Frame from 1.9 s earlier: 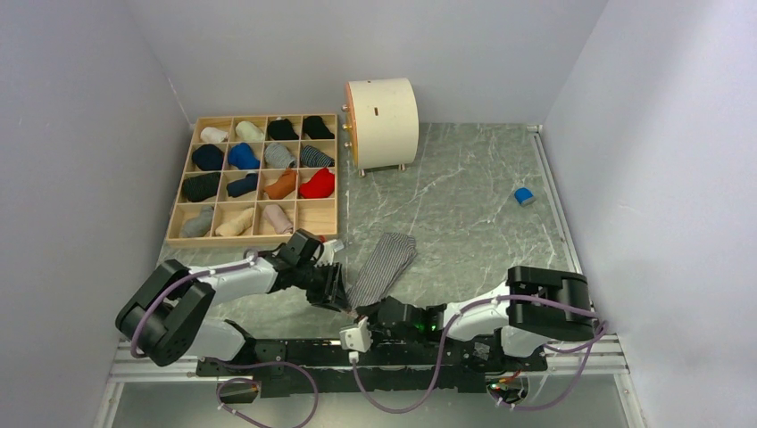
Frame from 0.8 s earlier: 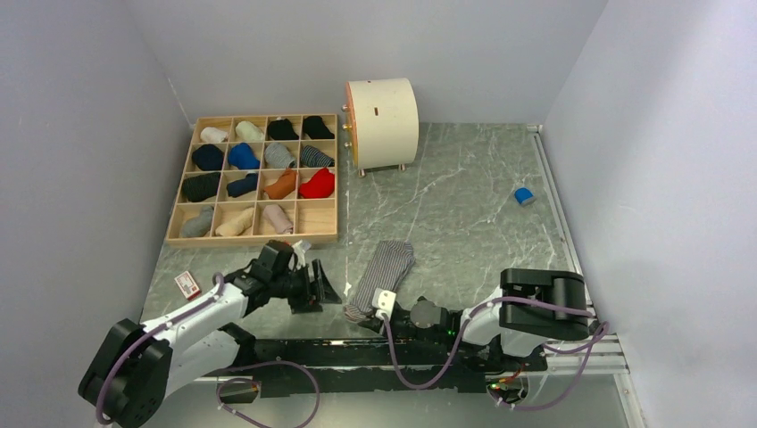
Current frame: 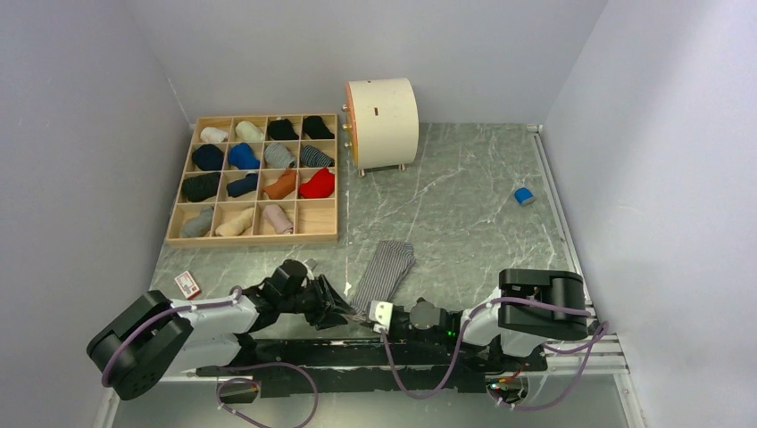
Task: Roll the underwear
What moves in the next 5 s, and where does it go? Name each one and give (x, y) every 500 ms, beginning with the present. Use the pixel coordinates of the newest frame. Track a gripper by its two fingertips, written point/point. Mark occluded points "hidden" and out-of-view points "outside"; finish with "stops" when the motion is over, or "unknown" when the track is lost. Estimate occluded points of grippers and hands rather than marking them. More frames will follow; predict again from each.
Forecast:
robot's left gripper: (346, 321)/(354, 311) (350, 312)/(352, 310) (351, 311)/(353, 310) (350, 311)/(352, 310) (349, 311)/(351, 309) (336, 313)/(354, 295) (325, 304)/(345, 287) (332, 301)/(346, 294) (339, 301)/(350, 300) (343, 302)/(350, 302) (348, 295)/(359, 294)
robot's right gripper: (360, 320)/(361, 318) (361, 332)/(362, 310) (354, 335)/(352, 313) (357, 330)/(356, 320) (359, 321)/(359, 318) (354, 320)/(354, 319) (357, 312)/(357, 312) (365, 307)/(365, 307) (369, 304)/(369, 304) (370, 303)/(371, 303) (373, 297)/(375, 297)

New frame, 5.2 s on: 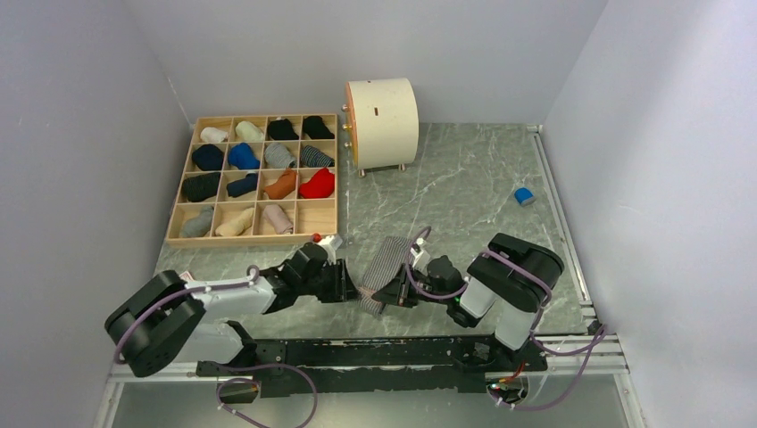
robot's left gripper: (352, 296)/(360, 296) (358, 294)/(365, 294) (360, 294)/(366, 294) (360, 295)/(366, 295) (360, 295)/(367, 295) (349, 298)/(368, 293) (358, 291)/(364, 287) (355, 286)/(356, 285) (345, 289)/(347, 289) stops
robot's right gripper: (373, 296)/(375, 297) (368, 281)/(381, 283) (381, 259)/(394, 254) (370, 293)/(389, 289) (379, 298)/(381, 297) (377, 296)/(377, 296) (377, 295)/(378, 295) (377, 283)/(388, 282) (363, 298)/(373, 281) (353, 319)/(359, 297) (350, 315)/(354, 296)

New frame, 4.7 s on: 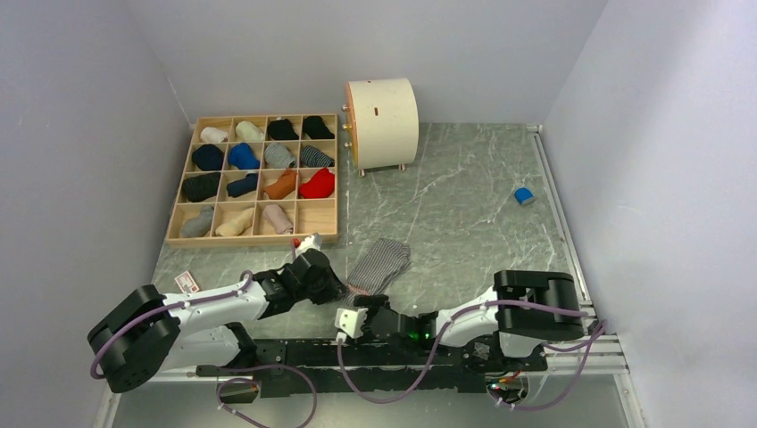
robot's left gripper: (345, 291)/(346, 290) (344, 292)/(346, 291) (335, 297)/(347, 293) (322, 296)/(344, 285) (324, 298)/(343, 289) (335, 292)/(347, 287) (344, 290)/(351, 287) (346, 288)/(352, 286) (347, 288)/(352, 286) (346, 288)/(353, 286) (338, 291)/(359, 285)
robot's right gripper: (353, 318)/(357, 297) (354, 308)/(358, 295) (354, 306)/(354, 304) (354, 309)/(355, 308) (354, 304)/(354, 304) (357, 301)/(357, 302) (356, 297)/(362, 301) (371, 286)/(385, 283) (351, 294)/(364, 281) (359, 299)/(363, 294) (366, 296)/(369, 294)

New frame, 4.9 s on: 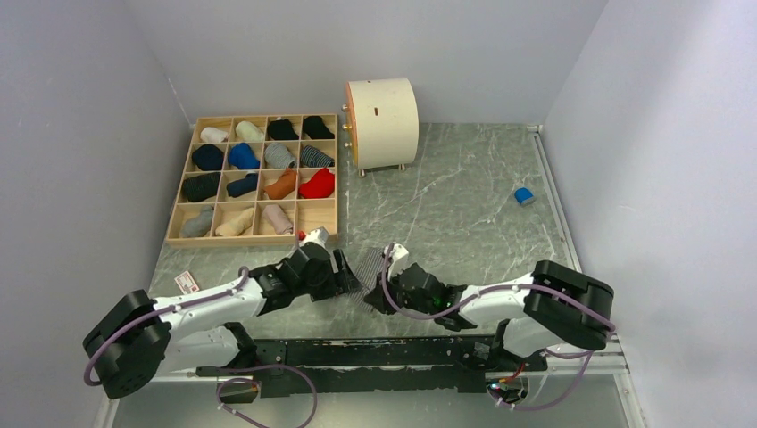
robot's left gripper: (338, 290)/(360, 284) (349, 291)/(364, 283) (355, 289)/(360, 285) (354, 289)/(359, 286) (351, 290)/(357, 287) (339, 295)/(359, 281) (350, 290)/(364, 280) (356, 285)/(363, 280) (355, 285)/(362, 281) (351, 287)/(360, 282) (344, 287)/(362, 276)

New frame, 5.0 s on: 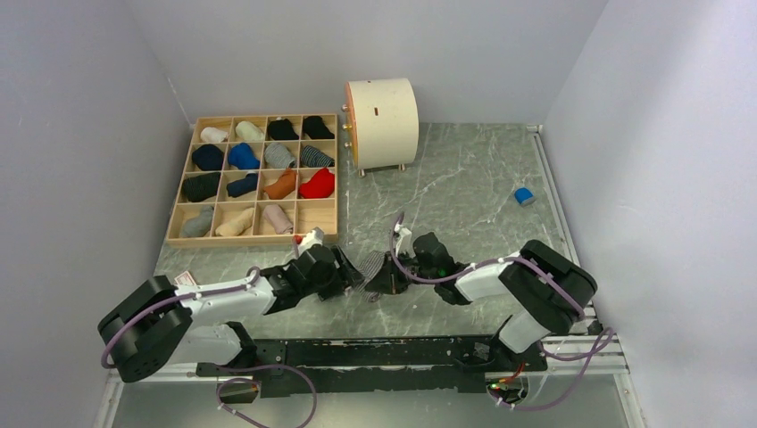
grey striped underwear: (375, 275) (381, 272) (382, 272) (381, 272) (380, 272) (381, 271) (384, 269) (385, 268) (385, 268) (389, 268) (392, 267)
robot's left gripper: (344, 286)/(362, 276) (362, 275)/(371, 270) (362, 276)/(370, 272) (362, 276)/(370, 272) (362, 276)/(370, 272) (357, 277)/(374, 267) (365, 273)/(377, 267) (371, 270)/(379, 265) (368, 271)/(381, 265) (367, 271)/(385, 263) (382, 263)/(392, 259)
robot's right gripper: (368, 286)/(369, 285) (374, 279)/(380, 278) (366, 272)/(377, 265) (372, 280)/(384, 272) (368, 289)/(378, 280) (379, 278)/(381, 277) (388, 276)/(390, 276) (379, 272)/(388, 267) (383, 277)/(386, 274) (390, 271)/(391, 271) (397, 269)/(402, 268)

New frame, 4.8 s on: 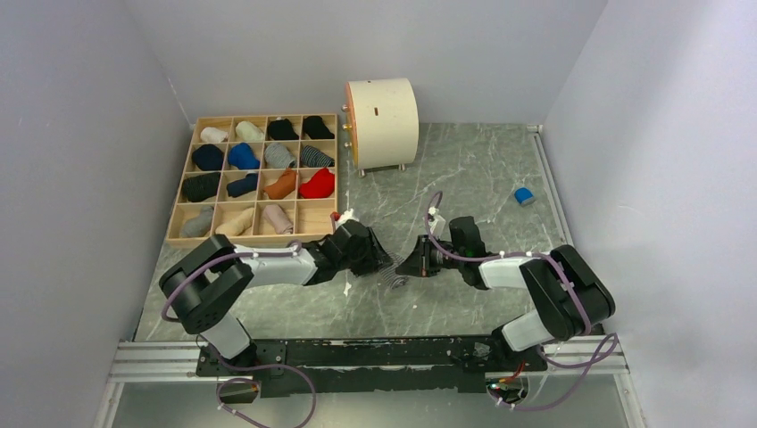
grey striped underwear: (392, 267) (392, 266) (393, 265) (395, 264) (398, 262) (400, 261) (400, 261) (400, 261) (404, 260) stops
robot's left gripper: (379, 265)/(391, 259) (382, 263)/(392, 258) (379, 265)/(392, 259) (381, 261)/(399, 252) (395, 255)/(402, 251) (397, 253)/(404, 250) (386, 259)/(406, 251) (388, 260)/(409, 250) (398, 258)/(416, 250) (411, 253)/(413, 252) (404, 262)/(407, 261)
robot's right gripper: (397, 270)/(399, 270) (395, 264)/(405, 260) (389, 270)/(392, 268) (400, 263)/(401, 263) (406, 260)/(412, 261) (400, 260)/(412, 256) (405, 259)/(408, 258) (408, 258)/(410, 258) (412, 258)/(415, 258) (410, 259)/(418, 258) (430, 239)/(444, 240)

